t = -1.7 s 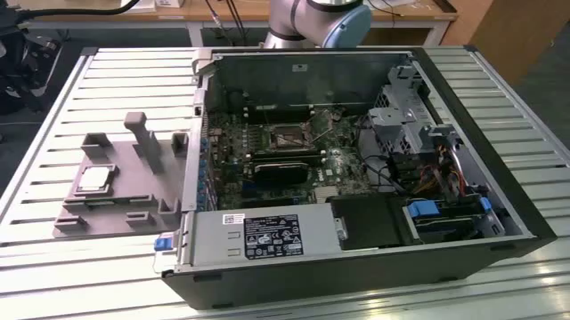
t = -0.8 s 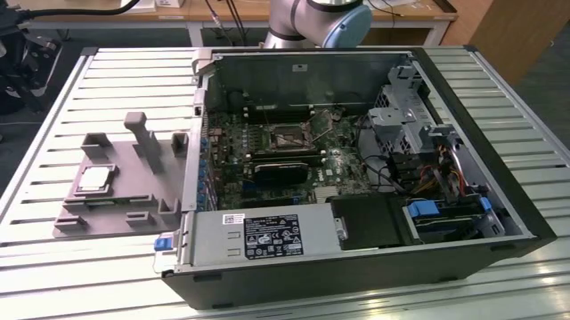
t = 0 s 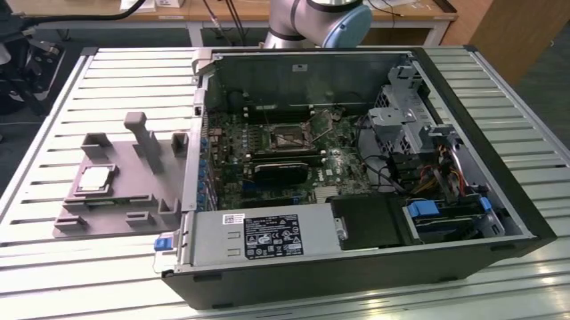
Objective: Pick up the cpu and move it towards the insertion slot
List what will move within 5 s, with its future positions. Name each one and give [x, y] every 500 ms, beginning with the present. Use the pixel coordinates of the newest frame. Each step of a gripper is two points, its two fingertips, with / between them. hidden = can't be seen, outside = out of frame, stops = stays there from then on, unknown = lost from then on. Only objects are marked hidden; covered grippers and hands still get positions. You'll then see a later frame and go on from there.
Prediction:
black robot gripper: [39, 114]/[44, 113] [43, 118]/[48, 117] [47, 123]/[52, 122] [52, 128]/[56, 127] [55, 132]/[59, 132] [58, 137]/[62, 136] [61, 140]/[65, 140] [64, 145]/[68, 144] [67, 148]/[71, 148] [69, 152]/[74, 151] [72, 156]/[76, 155]

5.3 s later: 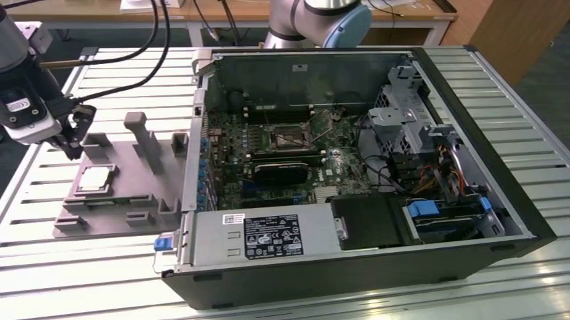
black robot gripper: [73, 158]/[77, 157] [76, 161]/[80, 161] [78, 164]/[82, 163] [79, 167]/[84, 166] [81, 170]/[85, 169] [82, 173]/[87, 172] [83, 175]/[88, 175] [85, 179]/[89, 178] [85, 180]/[90, 179] [83, 181]/[91, 180] [80, 181]/[94, 180]

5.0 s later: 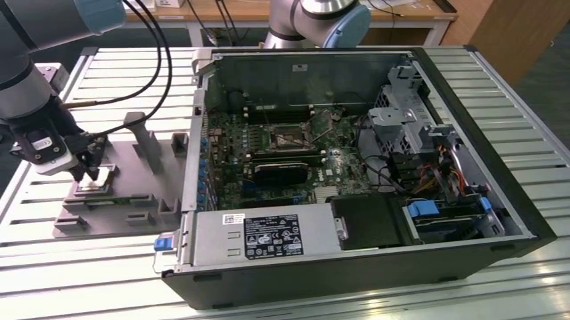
black robot gripper: [80, 181]/[94, 180] [77, 181]/[97, 179] [74, 181]/[101, 178] [70, 180]/[105, 178] [72, 181]/[106, 178] stops

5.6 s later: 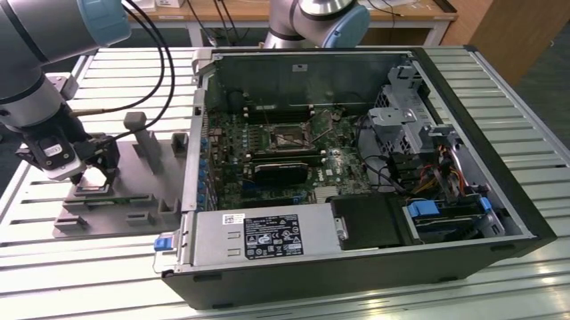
square silver CPU: [94, 179] [94, 179] [94, 179] [94, 179] [93, 177] [93, 176] [92, 175] [90, 173] [86, 168] [82, 163] [77, 158]
black robot gripper: [78, 183]/[110, 180] [78, 183]/[110, 180] [78, 183]/[110, 180] [78, 183]/[110, 180] [78, 182]/[109, 180] [77, 181]/[108, 179] [76, 180]/[107, 178] [75, 179]/[106, 176] [71, 174]/[103, 172] [67, 169]/[99, 167] [62, 164]/[95, 161]

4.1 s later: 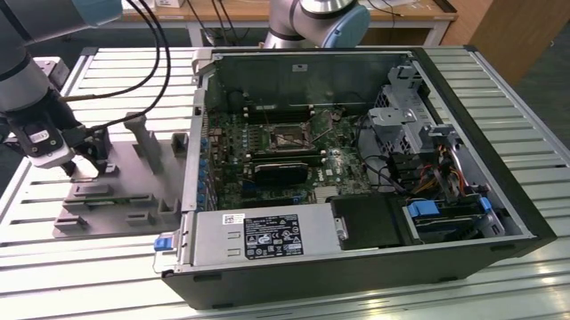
square silver CPU: [85, 167] [81, 162] [76, 157] [70, 150] [65, 144] [59, 137] [54, 130] [47, 122] [40, 114] [32, 106] [28, 100]
black robot gripper: [70, 172]/[102, 171] [66, 168]/[99, 166] [61, 163]/[94, 160] [55, 156]/[89, 154] [49, 150]/[83, 147] [43, 143]/[78, 140] [36, 135]/[73, 133] [29, 127]/[67, 125] [21, 119]/[60, 117] [12, 111]/[53, 108] [8, 104]/[49, 102]

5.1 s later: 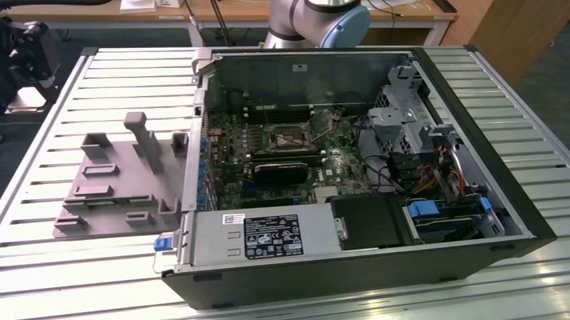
square silver CPU: [28, 99] [29, 99] [34, 99] [42, 99] [52, 98] [63, 98] [74, 97] [85, 97] [97, 96] [108, 96] [119, 96]
black robot gripper: [7, 103]/[48, 100] [9, 103]/[50, 100] [14, 103]/[55, 100] [21, 103]/[63, 100] [32, 103]/[73, 100] [43, 102]/[83, 100] [54, 102]/[94, 100] [66, 101]/[105, 99] [78, 101]/[116, 99] [90, 101]/[128, 99] [102, 101]/[139, 99]

